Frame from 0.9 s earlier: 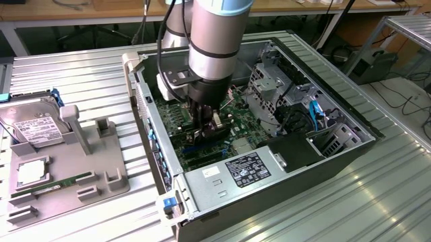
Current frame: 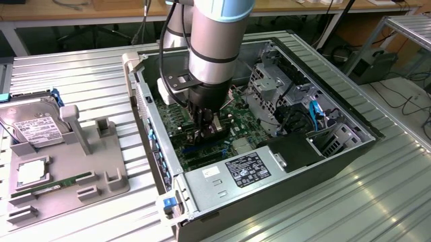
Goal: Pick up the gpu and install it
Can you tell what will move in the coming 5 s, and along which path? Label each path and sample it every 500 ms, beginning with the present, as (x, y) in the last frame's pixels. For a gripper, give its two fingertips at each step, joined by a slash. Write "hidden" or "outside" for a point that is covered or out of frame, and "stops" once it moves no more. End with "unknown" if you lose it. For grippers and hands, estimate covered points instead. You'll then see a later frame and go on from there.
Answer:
gripper: (198, 133)/(202, 138) (199, 133)/(202, 138) (199, 133)/(202, 138) (198, 132)/(202, 139) (198, 130)/(203, 138) (199, 124)/(204, 132) (201, 125)/(201, 126) (199, 128)/(199, 128) (196, 130)/(196, 130) (195, 133)/(196, 133) (196, 128)/(196, 128)

